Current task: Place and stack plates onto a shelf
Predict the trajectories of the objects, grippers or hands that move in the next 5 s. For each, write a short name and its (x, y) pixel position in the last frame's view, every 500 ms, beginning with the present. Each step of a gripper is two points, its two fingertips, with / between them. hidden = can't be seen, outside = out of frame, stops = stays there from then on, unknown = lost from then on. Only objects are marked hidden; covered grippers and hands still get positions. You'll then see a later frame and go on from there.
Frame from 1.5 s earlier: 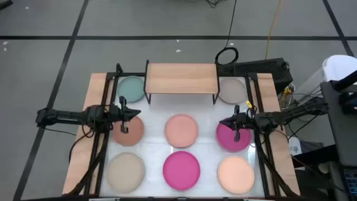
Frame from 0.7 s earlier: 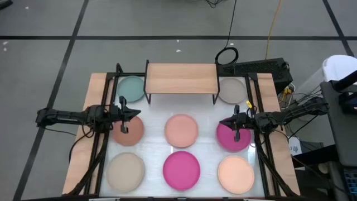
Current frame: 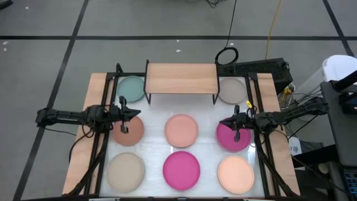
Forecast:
robot's right gripper: (220, 123)/(220, 123) (220, 123)/(220, 123) (220, 123)/(220, 123) (222, 118)/(222, 118) (226, 113)/(226, 113) (208, 121)/(208, 119) (197, 127)/(197, 122) (195, 123)/(196, 119) (193, 122)/(194, 116) (191, 123)/(193, 117) (191, 124)/(193, 118)

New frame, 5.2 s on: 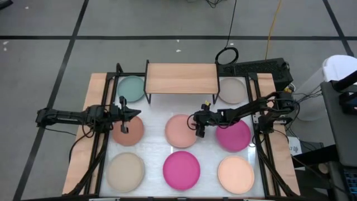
light pink plate: (182, 131) (185, 133) (187, 133) (186, 132) (185, 130) (187, 127) (194, 122) (198, 121) (198, 122) (198, 120) (197, 96)
robot's right gripper: (191, 124)/(192, 118) (191, 122)/(192, 120) (192, 118)/(192, 117) (190, 115)/(190, 115) (189, 113)/(189, 113) (191, 110)/(191, 110) (202, 102)/(202, 102) (205, 103)/(205, 103) (205, 103)/(205, 103) (205, 102)/(205, 102) (209, 81)/(209, 81)

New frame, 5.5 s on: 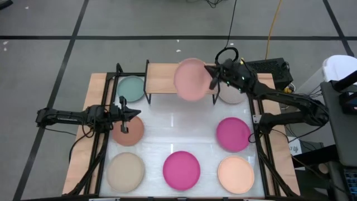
light pink plate: (192, 79) (192, 71) (194, 73) (197, 74) stops
robot's right gripper: (205, 65)/(205, 65) (205, 61)/(205, 61) (206, 63)/(206, 63) (209, 63)/(209, 63) (210, 64)/(210, 64) (211, 64)/(212, 63) (213, 59)/(214, 58) (216, 90)/(216, 88) (215, 100)/(215, 98) (214, 103)/(214, 101) (214, 102)/(213, 100)

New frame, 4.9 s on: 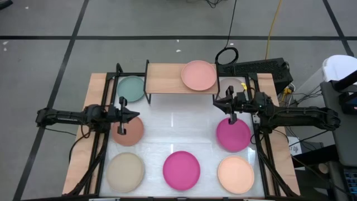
beige plate: (126, 173) (126, 173) (126, 173) (126, 173) (126, 173) (125, 172) (136, 154) (163, 113) (181, 83) (193, 68) (196, 68)
robot's left gripper: (139, 114)/(139, 114) (139, 108)/(139, 108) (151, 133)/(151, 133) (142, 156)/(142, 157) (138, 155)/(136, 159) (134, 155)/(133, 157) (136, 146)/(136, 147) (150, 92)/(150, 92) (171, 65)/(171, 65) (178, 59)/(178, 59) (181, 60)/(181, 60)

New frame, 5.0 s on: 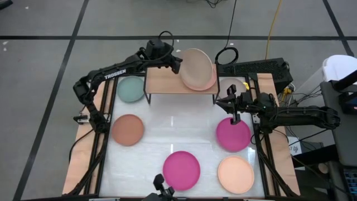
beige plate: (196, 68) (198, 70) (198, 74) (198, 77) stops
robot's left gripper: (181, 60)/(181, 60) (181, 61)/(182, 61) (184, 64)/(185, 65) (183, 59)/(185, 61) (172, 53)/(173, 57) (143, 63)/(145, 67) (140, 63)/(141, 67) (141, 63)/(142, 66) (132, 57)/(133, 60) (144, 74)/(145, 78) (132, 81)/(132, 84)
robot's right gripper: (216, 102)/(216, 100) (216, 102)/(216, 100) (216, 102)/(215, 100) (215, 102)/(215, 100) (215, 103)/(215, 101) (214, 102)/(214, 101) (214, 102)/(214, 100) (212, 104)/(212, 102) (210, 103)/(210, 101) (208, 108)/(209, 107) (213, 109)/(213, 107)

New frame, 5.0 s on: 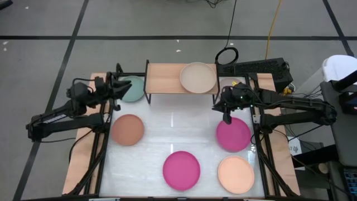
magenta plate: (234, 135) (234, 135) (234, 135) (233, 134) (227, 134) (221, 133) (214, 131) (206, 123) (198, 114) (196, 84) (195, 69)
robot's right gripper: (213, 109)/(213, 107) (226, 119)/(226, 117) (224, 122)/(224, 118) (223, 125)/(222, 120) (224, 124)/(224, 120) (223, 121)/(223, 121) (216, 115)/(216, 115) (211, 108)/(211, 108) (207, 95)/(207, 95) (210, 70)/(210, 70) (210, 60)/(210, 60)

